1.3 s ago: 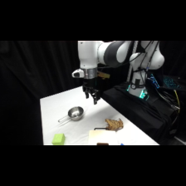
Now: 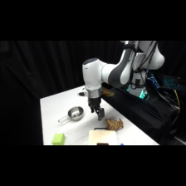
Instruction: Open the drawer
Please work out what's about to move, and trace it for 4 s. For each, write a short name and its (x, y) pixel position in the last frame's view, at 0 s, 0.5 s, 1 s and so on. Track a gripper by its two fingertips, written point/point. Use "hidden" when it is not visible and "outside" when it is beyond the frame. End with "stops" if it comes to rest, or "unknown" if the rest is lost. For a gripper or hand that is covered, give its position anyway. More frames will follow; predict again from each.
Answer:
wooden drawer with red front: (102, 137) (102, 137) (102, 137) (102, 136) (102, 133) (101, 130) (101, 126) (100, 124) (100, 124)
toy tiger: (114, 125) (114, 125) (114, 125) (114, 125) (114, 124) (114, 124) (114, 121) (114, 118) (113, 117)
black robot gripper: (93, 112)/(100, 120) (94, 117)/(100, 124) (94, 121)/(101, 128) (95, 125)/(102, 132) (93, 122)/(99, 129) (91, 118)/(97, 125) (90, 114)/(95, 121) (90, 110)/(95, 116) (92, 106)/(97, 112)

